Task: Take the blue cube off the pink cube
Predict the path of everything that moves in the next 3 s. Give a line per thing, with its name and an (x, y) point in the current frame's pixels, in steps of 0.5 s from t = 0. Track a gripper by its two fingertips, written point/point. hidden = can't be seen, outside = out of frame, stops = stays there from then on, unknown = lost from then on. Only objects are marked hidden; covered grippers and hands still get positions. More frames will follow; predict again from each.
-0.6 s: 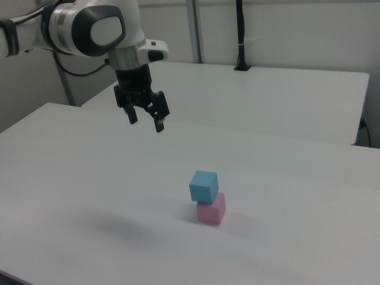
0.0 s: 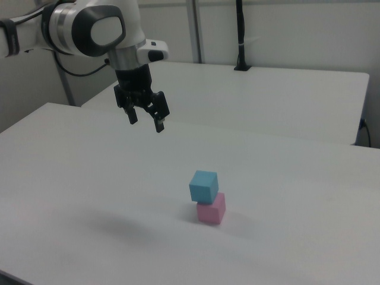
blue cube: (204, 187) (204, 187) (202, 186) (191, 178) (181, 171) (172, 168) (168, 176)
gripper: (161, 131)/(137, 123) (169, 135)/(141, 131) (209, 166)/(180, 162) (218, 185)/(190, 181) (211, 183)/(194, 181) (175, 168)/(162, 166) (176, 162)/(153, 159)

